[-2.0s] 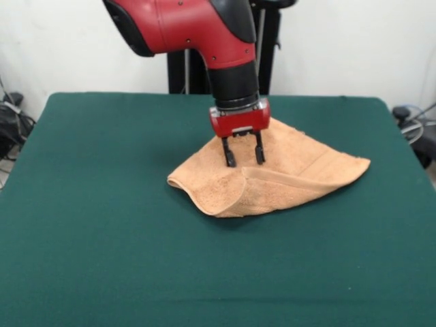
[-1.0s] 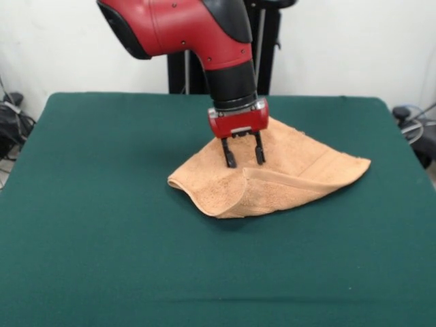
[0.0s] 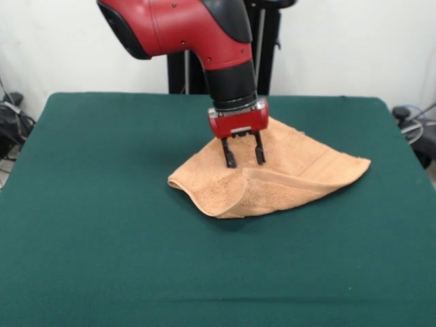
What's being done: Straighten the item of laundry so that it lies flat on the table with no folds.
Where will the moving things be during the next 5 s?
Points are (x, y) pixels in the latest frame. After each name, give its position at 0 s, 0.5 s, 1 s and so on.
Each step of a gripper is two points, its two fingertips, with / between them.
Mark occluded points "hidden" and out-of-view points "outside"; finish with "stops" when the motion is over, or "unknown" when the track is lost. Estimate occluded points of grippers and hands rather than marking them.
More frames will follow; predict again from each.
peach towel: (264, 167) (264, 168) (264, 168) (264, 168) (264, 168) (264, 168) (268, 173) (277, 187) stops
gripper: (261, 162)/(239, 167) (261, 162)/(239, 167) (261, 162)/(240, 167) (261, 163)/(240, 167) (262, 163)/(240, 167) (262, 163)/(240, 167) (271, 168)/(249, 172) (281, 176)/(258, 180) (280, 181)/(258, 185) (280, 182)/(258, 186) (282, 178)/(259, 182)

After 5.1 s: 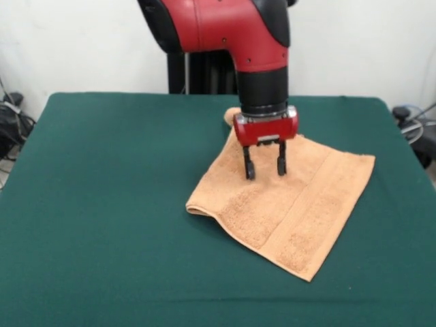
gripper: (281, 176)/(259, 180) (271, 138)/(247, 139) (266, 123)/(241, 123) (261, 134)/(236, 135) (263, 137)/(238, 138) (261, 138)/(236, 139) (261, 139)/(236, 141) (268, 142)/(243, 145) (263, 149)/(239, 151) (264, 156)/(240, 159) (271, 161)/(246, 165)

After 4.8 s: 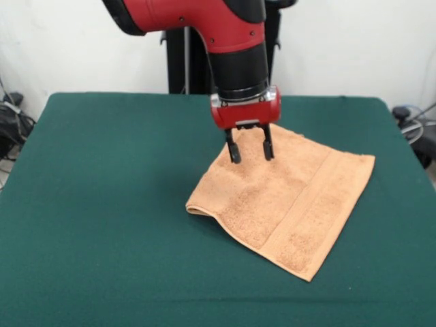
gripper: (267, 157)/(243, 160) (270, 164)/(245, 167) (268, 169)/(242, 173) (247, 180)/(221, 183) (229, 200)/(202, 202) (230, 211)/(204, 215) (234, 217)/(210, 220) (234, 219)/(209, 223) stops

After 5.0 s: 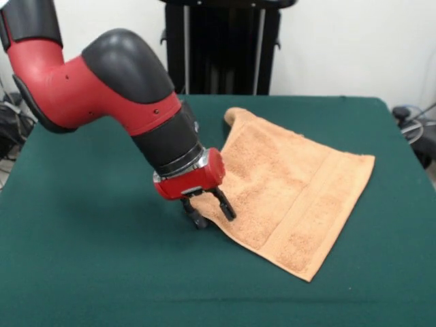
gripper: (231, 219)/(209, 226) (236, 222)/(214, 231) (249, 230)/(226, 241) (261, 236)/(239, 249) (263, 237)/(241, 251) (267, 237)/(245, 251) (267, 233)/(247, 250) (271, 225)/(252, 244) (281, 207)/(266, 228) (284, 199)/(271, 220) (284, 199)/(271, 220)

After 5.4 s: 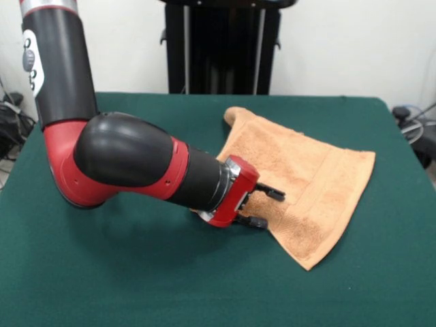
peach towel: (285, 183) (283, 182) (282, 181) (280, 181) (279, 180) (276, 179) (273, 178) stops
gripper: (284, 199)/(271, 220) (280, 194)/(267, 216) (271, 191)/(259, 212) (269, 190)/(258, 212) (267, 190)/(255, 211) (260, 188)/(248, 209) (235, 182)/(226, 204) (224, 184)/(215, 206) (216, 186)/(207, 208) (214, 184)/(205, 206) (216, 178)/(208, 200)

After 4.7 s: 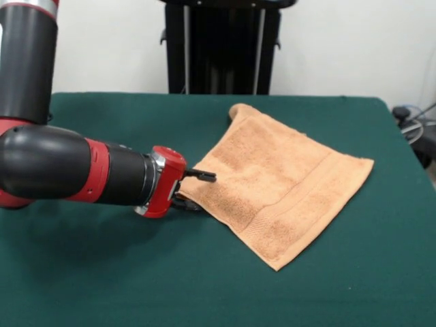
gripper: (214, 181)/(205, 203) (218, 174)/(210, 196) (223, 164)/(215, 186) (224, 164)/(216, 185) (223, 167)/(215, 188) (212, 157)/(204, 179) (192, 151)/(183, 173) (187, 150)/(178, 172) (185, 155)/(181, 164) (191, 154)/(191, 154) (196, 153)/(196, 153)

